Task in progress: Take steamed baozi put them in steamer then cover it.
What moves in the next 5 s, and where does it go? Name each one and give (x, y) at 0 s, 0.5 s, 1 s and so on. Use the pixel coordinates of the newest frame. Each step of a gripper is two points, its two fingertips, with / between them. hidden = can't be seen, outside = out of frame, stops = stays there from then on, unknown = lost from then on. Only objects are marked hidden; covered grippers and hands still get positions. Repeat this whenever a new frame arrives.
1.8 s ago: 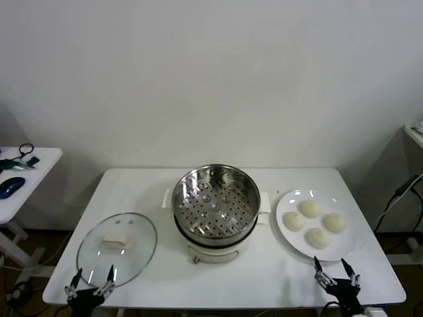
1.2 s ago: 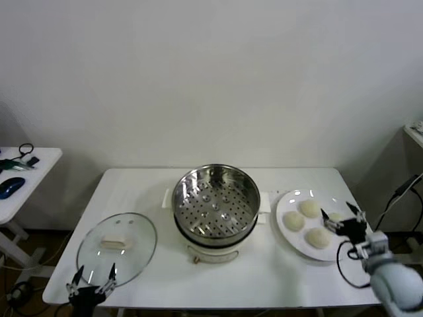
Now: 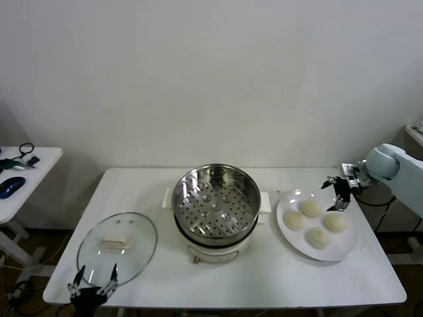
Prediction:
white baozi: (311, 209) (311, 209) (311, 209) (288, 179) (264, 149) (234, 176) (223, 188) (219, 190) stops
robot's left gripper: (86, 264)/(117, 262) (86, 267)/(117, 265) (88, 270)/(119, 268) (92, 269)/(122, 268) (93, 268)/(124, 268) (93, 267)/(124, 266) (93, 266)/(124, 265) (93, 264)/(124, 263) (96, 265)/(126, 265) stops
robot's right gripper: (324, 194)/(329, 215) (317, 198)/(321, 218) (314, 199)/(317, 217) (301, 169)/(308, 187) (244, 151)/(262, 165) (223, 179)/(244, 185) (216, 186)/(234, 190) (210, 186)/(233, 192) (253, 155)/(272, 173) (309, 183)/(318, 206) (305, 203)/(310, 225)

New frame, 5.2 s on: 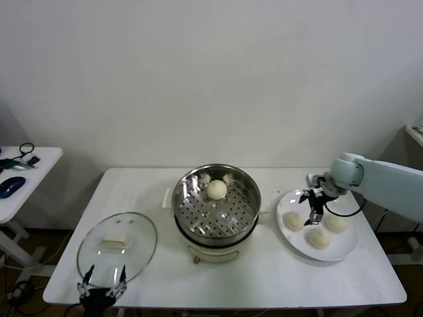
white baozi: (294, 221) (294, 220) (293, 206) (270, 176) (226, 172) (205, 193) (197, 202) stops
robot's right gripper: (301, 206)/(305, 228) (296, 213)/(300, 230) (296, 199)/(299, 215) (262, 155)/(265, 173) (212, 172)/(215, 190) (200, 189)/(203, 206) (197, 194)/(201, 214) (222, 173)/(230, 196) (301, 185)/(310, 209) (323, 216)/(331, 241) (323, 224)/(329, 248)

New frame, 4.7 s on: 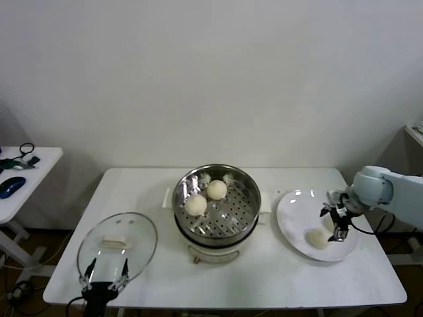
white baozi: (319, 238) (319, 238) (317, 230) (285, 195) (239, 182) (217, 214) (214, 226) stops
robot's right gripper: (325, 220)/(332, 244) (321, 227)/(327, 250) (319, 227)/(324, 245) (284, 168)/(296, 185) (222, 183)/(243, 192) (209, 217)/(230, 221) (203, 224)/(229, 230) (229, 193)/(254, 206) (312, 177)/(329, 200) (342, 200)/(352, 223) (339, 211)/(347, 233)

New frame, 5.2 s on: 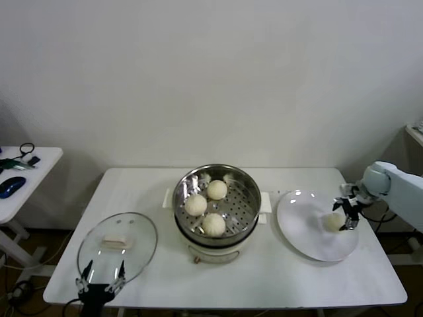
white baozi: (336, 223) (335, 219) (294, 180) (256, 185) (240, 200) (238, 206) stops
robot's left gripper: (94, 259)/(124, 258) (95, 257)/(126, 257) (96, 255)/(126, 256) (93, 254)/(124, 254) (93, 254)/(124, 254) (90, 253)/(121, 252) (80, 243)/(112, 242) (70, 231)/(104, 231) (60, 228)/(95, 229) (73, 226)/(94, 237) (99, 232)/(106, 245)
robot's right gripper: (337, 212)/(344, 232) (337, 209)/(342, 226) (296, 166)/(300, 184) (250, 176)/(254, 196) (242, 194)/(246, 212) (238, 191)/(243, 215) (236, 156)/(235, 181) (264, 131)/(249, 150) (313, 165)/(290, 174) (343, 214)/(317, 216) (341, 233)/(316, 234)

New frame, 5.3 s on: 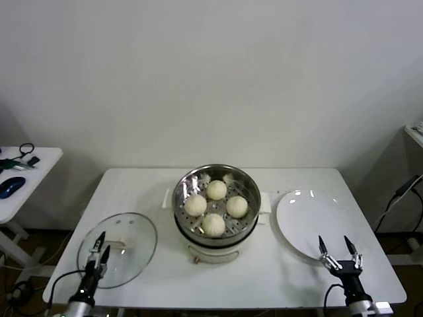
glass lid with white handle: (117, 250) (117, 250) (113, 247) (100, 234) (95, 206) (150, 201) (204, 196) (224, 199) (220, 201) (217, 201) (216, 201)
robot's left gripper: (106, 231)/(112, 244) (108, 224)/(113, 235) (108, 226)/(109, 230) (90, 215)/(91, 216) (79, 177)/(80, 179) (140, 169)/(141, 171) (197, 169)/(197, 171) (216, 174)/(217, 176) (212, 176)/(213, 178) (213, 177)/(213, 179) (214, 171)/(216, 183)
robot's right gripper: (342, 238)/(317, 238) (344, 241)/(318, 240) (341, 240)/(315, 239) (345, 240)/(319, 239) (344, 243)/(317, 242) (345, 241)/(319, 239) (350, 239)/(323, 237) stops

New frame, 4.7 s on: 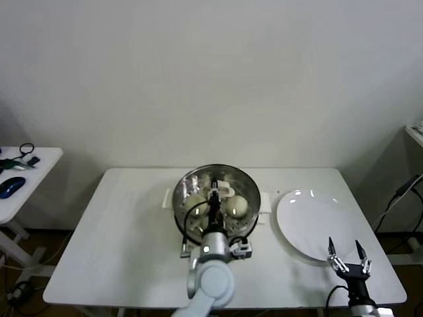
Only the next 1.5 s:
robot's left gripper: (215, 175)/(216, 181) (212, 170)/(217, 187) (190, 170)/(211, 188) (126, 199)/(157, 207)
robot's right gripper: (353, 242)/(326, 239) (349, 243)/(323, 241) (350, 244)/(323, 241) (343, 245)/(317, 243)

